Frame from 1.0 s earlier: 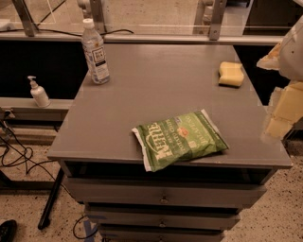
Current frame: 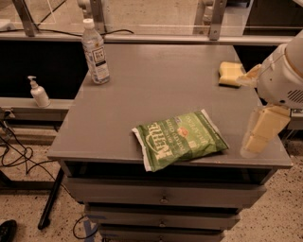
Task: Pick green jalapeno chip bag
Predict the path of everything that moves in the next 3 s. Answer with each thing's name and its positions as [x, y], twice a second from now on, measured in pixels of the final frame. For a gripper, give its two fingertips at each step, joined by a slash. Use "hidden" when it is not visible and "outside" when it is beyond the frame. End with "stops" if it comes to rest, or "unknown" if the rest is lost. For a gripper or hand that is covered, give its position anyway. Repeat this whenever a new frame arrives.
green jalapeno chip bag: [179, 139] [179, 139] [179, 139] [178, 139] [173, 138] [175, 125] [178, 115]
robot gripper: [238, 81]/[246, 155] [223, 96]/[229, 166] [211, 107]/[214, 171] [202, 120]/[202, 162] [199, 128]/[197, 148] [200, 120]/[200, 127] [200, 103]/[200, 109]

